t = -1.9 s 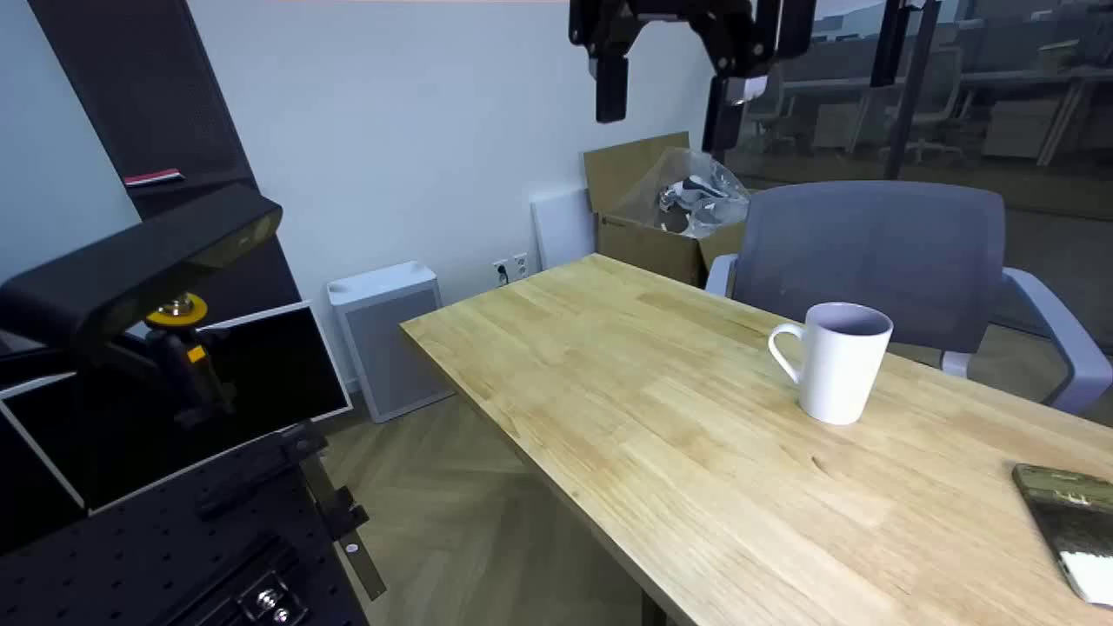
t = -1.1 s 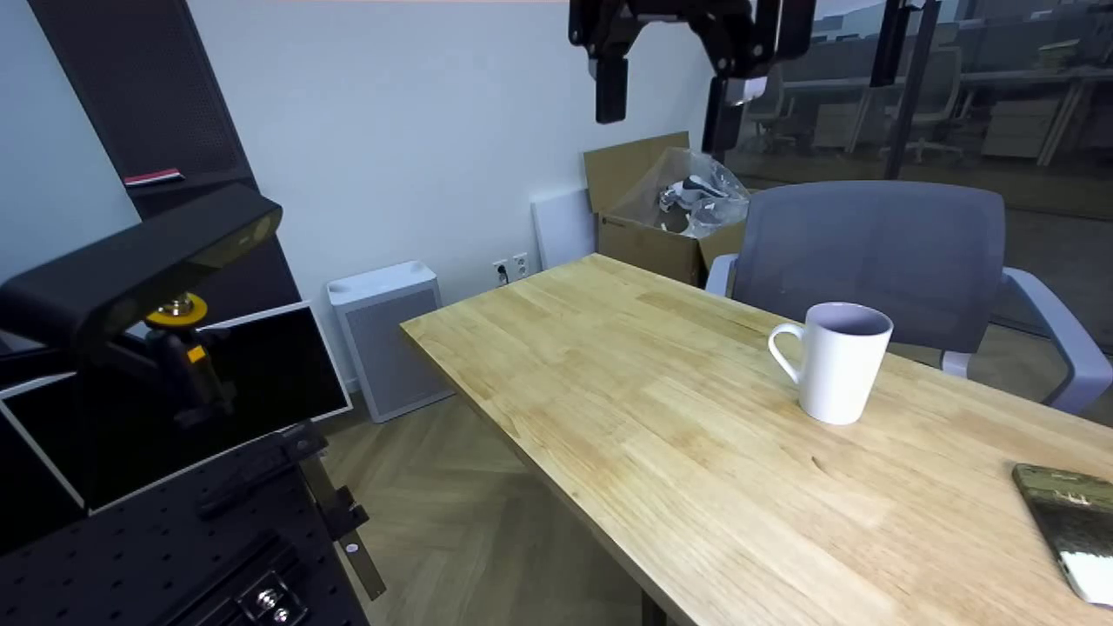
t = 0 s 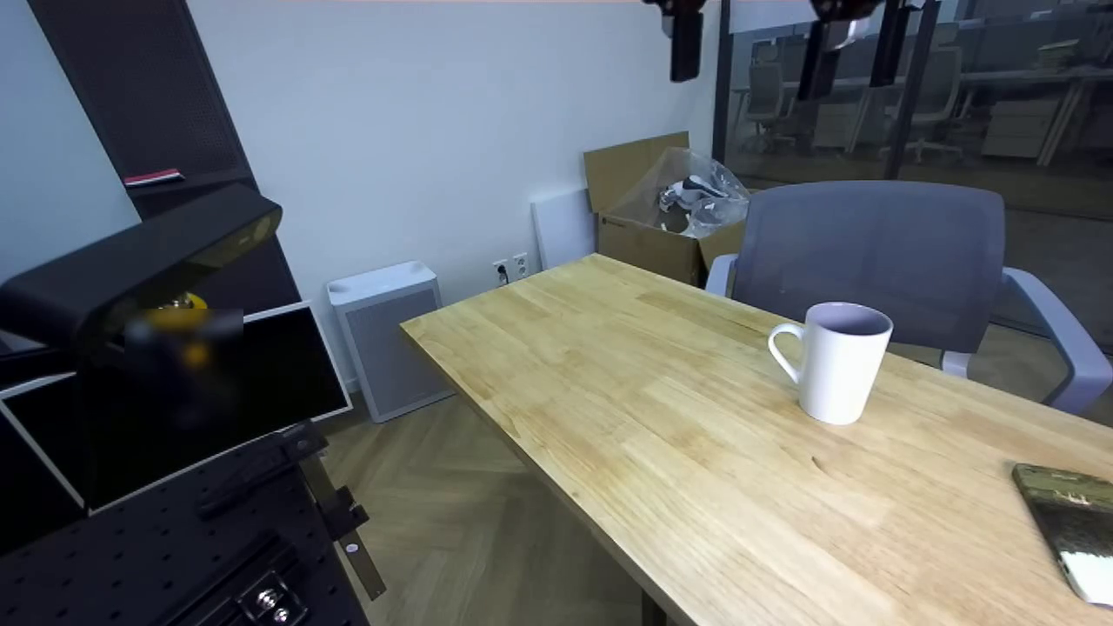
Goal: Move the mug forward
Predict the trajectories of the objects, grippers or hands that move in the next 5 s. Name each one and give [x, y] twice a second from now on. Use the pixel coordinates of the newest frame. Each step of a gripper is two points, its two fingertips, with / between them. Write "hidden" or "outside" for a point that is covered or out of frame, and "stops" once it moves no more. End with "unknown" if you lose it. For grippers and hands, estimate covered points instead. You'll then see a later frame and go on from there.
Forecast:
gripper: [816, 92]/[695, 76] [979, 83]/[834, 69] outside/[962, 74] outside/[1022, 101] outside/[1007, 153] outside/[998, 159] outside/[1003, 155] outside/[1004, 154] outside/[1000, 160] [1034, 233]/[922, 219] [981, 276]/[882, 260]

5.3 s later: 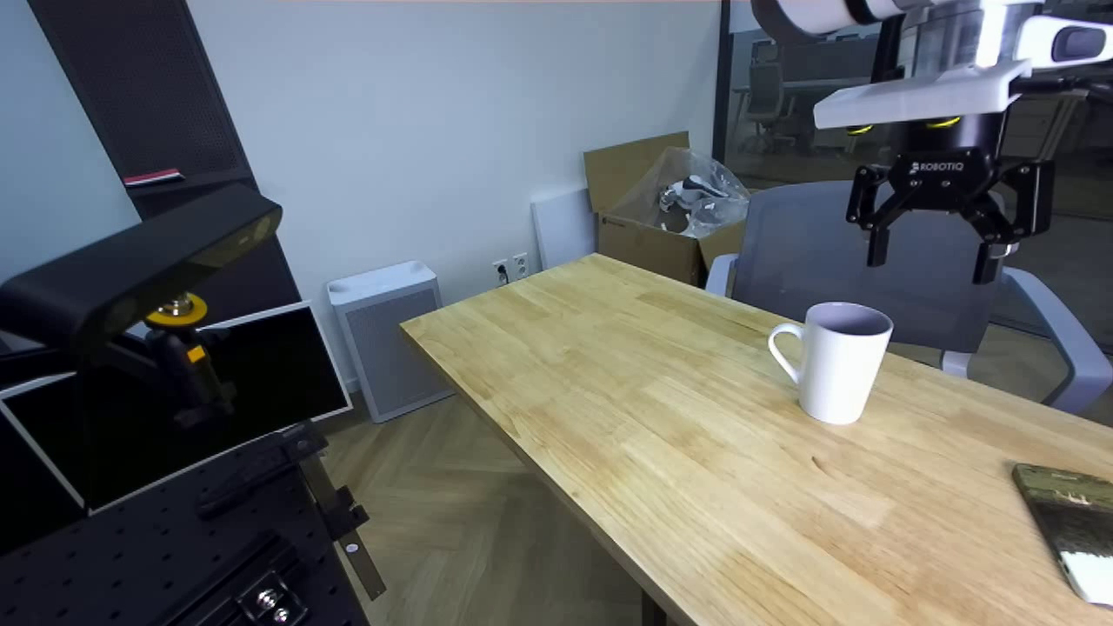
gripper: [978, 284]/[880, 268] [979, 284]/[883, 268] [962, 304]/[872, 284] [947, 325]/[861, 301] [937, 337]/[855, 310] [929, 353]/[850, 323] [917, 349]/[844, 318] [904, 349]/[836, 314] [911, 353]/[844, 316] [904, 377]/[838, 338] [900, 403]/[849, 372]

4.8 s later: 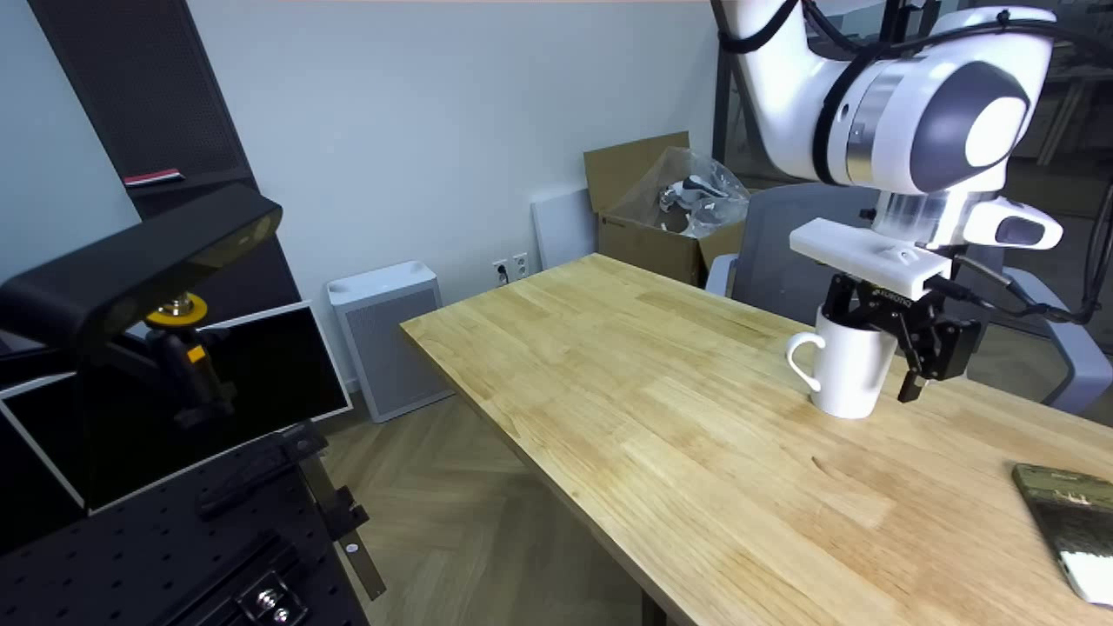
white mug: [849, 360] [844, 360] [864, 346] [890, 328] [908, 315] [870, 327] [833, 339] [771, 357] [765, 363] [786, 370] [785, 390]
gripper: [904, 400]/[841, 361] [889, 398]/[858, 381] [890, 389]/[883, 386] [944, 361]/[935, 358] [954, 324]/[945, 322] [923, 323]/[915, 320] [876, 356]/[868, 353] [808, 377]/[801, 373] [799, 384]/[791, 381] [825, 393]/[817, 389] [824, 414]/[817, 410]

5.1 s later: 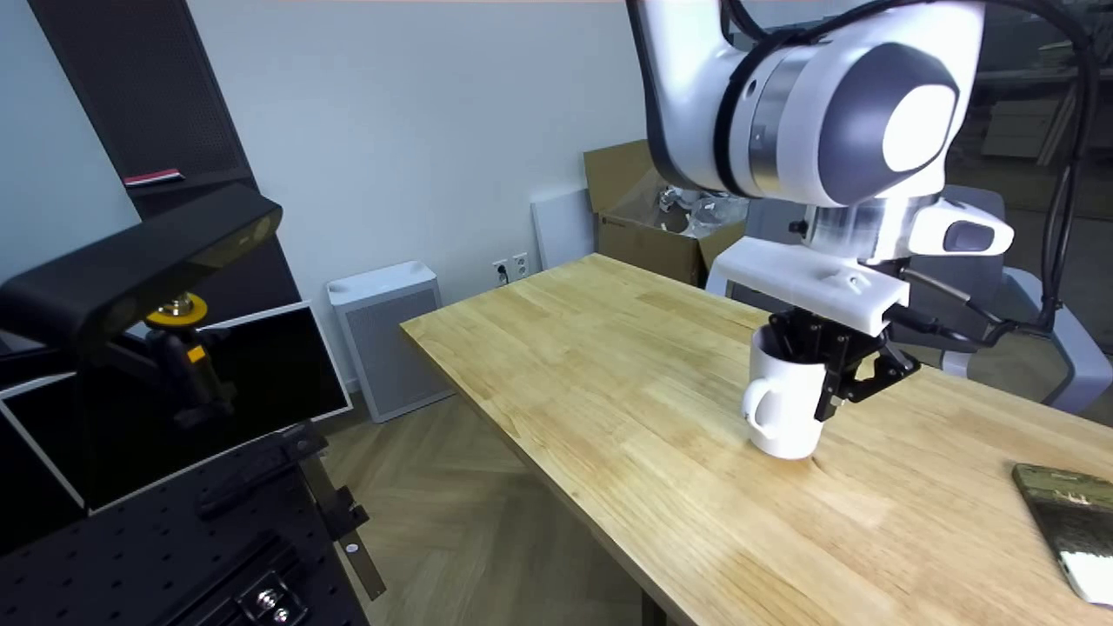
white mug: [784, 393] [783, 404] [784, 405] [793, 405] [799, 406] [805, 407] stops
gripper: [823, 418]/[816, 413] [819, 431]/[812, 427] [821, 433]/[812, 428] [868, 431]/[816, 405] [916, 395]/[825, 362] [962, 326]/[863, 303] [1021, 282]/[913, 267] [999, 247]/[892, 236] [901, 209]/[805, 200] [824, 220]/[734, 205] [838, 239]/[746, 224]

